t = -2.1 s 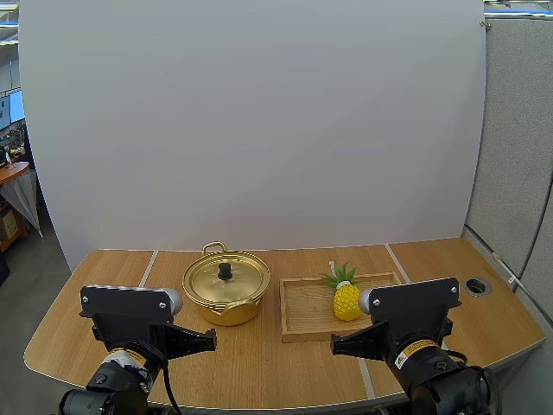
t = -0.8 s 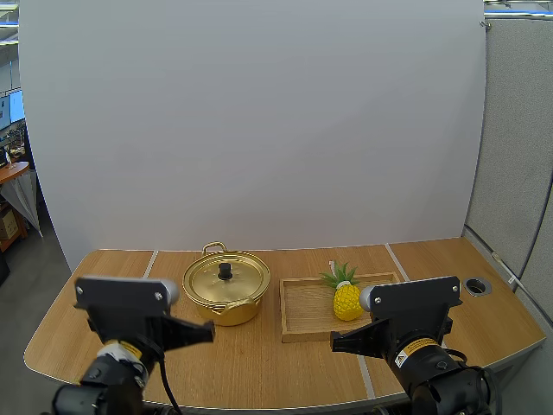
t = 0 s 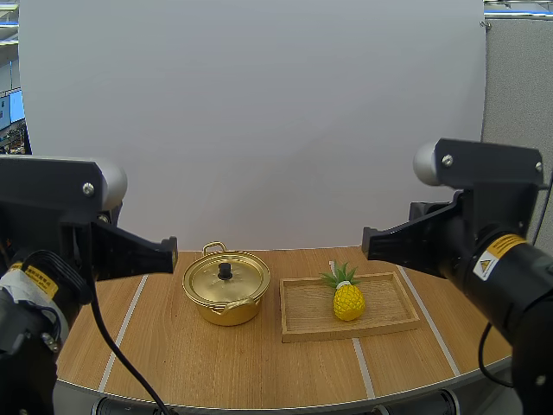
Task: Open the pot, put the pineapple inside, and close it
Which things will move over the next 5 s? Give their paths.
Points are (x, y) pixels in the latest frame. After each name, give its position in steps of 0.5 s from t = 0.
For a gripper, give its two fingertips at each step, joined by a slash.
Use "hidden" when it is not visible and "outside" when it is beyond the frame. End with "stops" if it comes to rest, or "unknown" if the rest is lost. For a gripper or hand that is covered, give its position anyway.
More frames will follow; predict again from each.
gold pot lid with black knob: (226, 278) (226, 278) (226, 278) (226, 278) (226, 278) (226, 278) (226, 278) (226, 278) (226, 278) (224, 267) (215, 176)
robot's left gripper: (114, 197)/(114, 197) (130, 214)/(130, 214) (162, 222)/(162, 222) (165, 233)/(181, 236) (152, 228)/(196, 241) (191, 217)/(222, 239) (220, 240)/(246, 259) (221, 254)/(246, 272) (221, 259)/(246, 276) (229, 262)/(238, 269) (218, 166)/(229, 174)
robot's right gripper: (416, 214)/(416, 214) (408, 227)/(408, 227) (386, 253)/(386, 253) (368, 266)/(386, 265) (354, 268)/(399, 263) (341, 267)/(387, 267) stops

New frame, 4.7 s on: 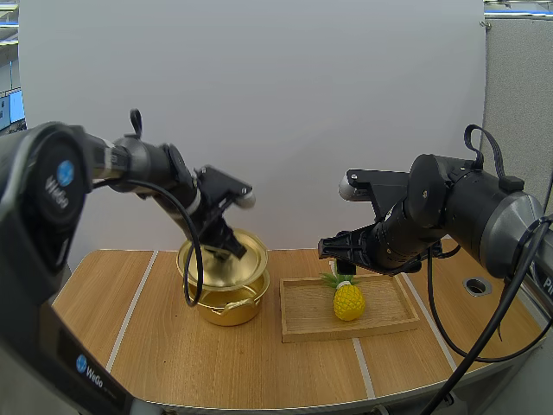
gold pot lid with black knob: (222, 260) (211, 120) (187, 53) (168, 0) stops
yellow toy pineapple: (347, 295) (347, 295) (347, 295) (347, 295) (347, 295) (347, 295) (347, 295) (345, 288) (321, 275) (266, 265) (224, 263)
robot's left gripper: (226, 244)/(235, 251) (209, 99)/(221, 108) outside outside stops
robot's right gripper: (340, 267)/(386, 267) (340, 267)/(386, 267) (340, 267)/(386, 267) (338, 269)/(382, 270) (332, 272)/(372, 272) (330, 287)/(368, 286) (331, 303)/(367, 301) (330, 306)/(362, 305) (315, 279)/(348, 277) (238, 253)/(270, 244) (209, 279)/(239, 269)

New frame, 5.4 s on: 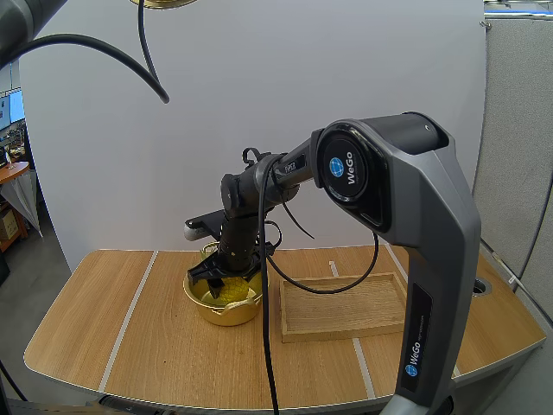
gold pot lid with black knob: (168, 0) (168, 0) (168, 0) (168, 0) (168, 0) (168, 0) (168, 0) (168, 0) (168, 0) (189, 24) (195, 90)
robot's left gripper: outside outside outside outside outside outside outside outside outside outside/(195, 8) (187, 52)/(202, 61)
robot's right gripper: (214, 295)/(242, 284) (215, 297)/(243, 285) (213, 298)/(245, 284) (211, 268)/(245, 255) (229, 258)/(269, 242) (284, 306)/(326, 281) (331, 309)/(336, 306) (331, 302)/(331, 302) (338, 296)/(338, 296) stops

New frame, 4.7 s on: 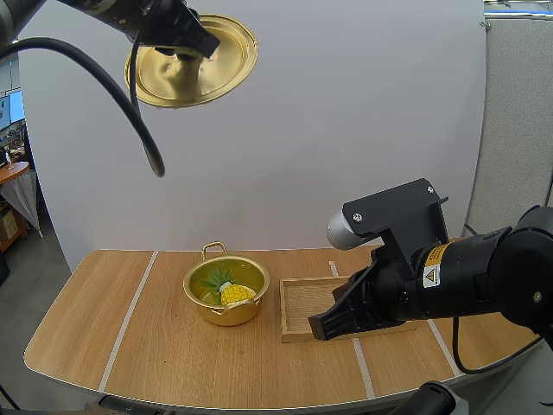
gold pot lid with black knob: (191, 61) (198, 109) (204, 184) (215, 222) (222, 249) (223, 259) (225, 270) (226, 277) stops
robot's left gripper: (183, 35)/(198, 45) (191, 67)/(205, 77) (203, 153)/(214, 162) (225, 210)/(234, 217) (230, 234)/(239, 241) (231, 247)/(240, 255) (227, 254)/(235, 261) (228, 264)/(236, 271) (229, 266)/(238, 273) (224, 225)/(247, 245) (211, 145)/(241, 175)

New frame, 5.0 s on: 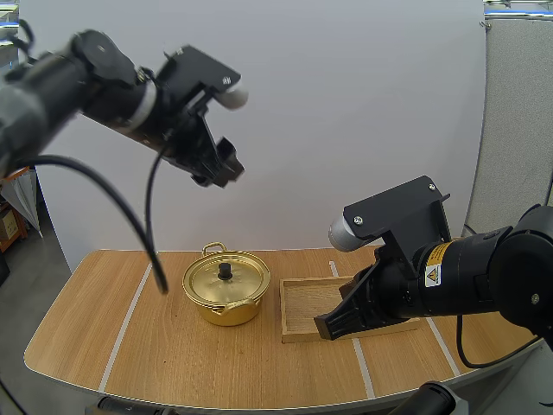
robot's left gripper: (211, 145)/(241, 175) (153, 98)/(196, 142) (120, 81)/(181, 129) (166, 212)/(168, 213) (177, 226)/(177, 227) (165, 203)/(165, 203) (152, 224)/(152, 224) (159, 256)/(159, 256) (164, 269)/(164, 269) (171, 297)/(171, 297) (155, 306)/(155, 306)
robot's right gripper: (347, 294)/(347, 294) (351, 292)/(351, 292) (360, 289)/(360, 289) (376, 272)/(376, 272) (400, 222)/(400, 222) (407, 182)/(407, 182) (384, 234)/(384, 234) (377, 273)/(377, 273) (376, 287)/(376, 287) (375, 309)/(375, 309) (375, 317)/(375, 317)

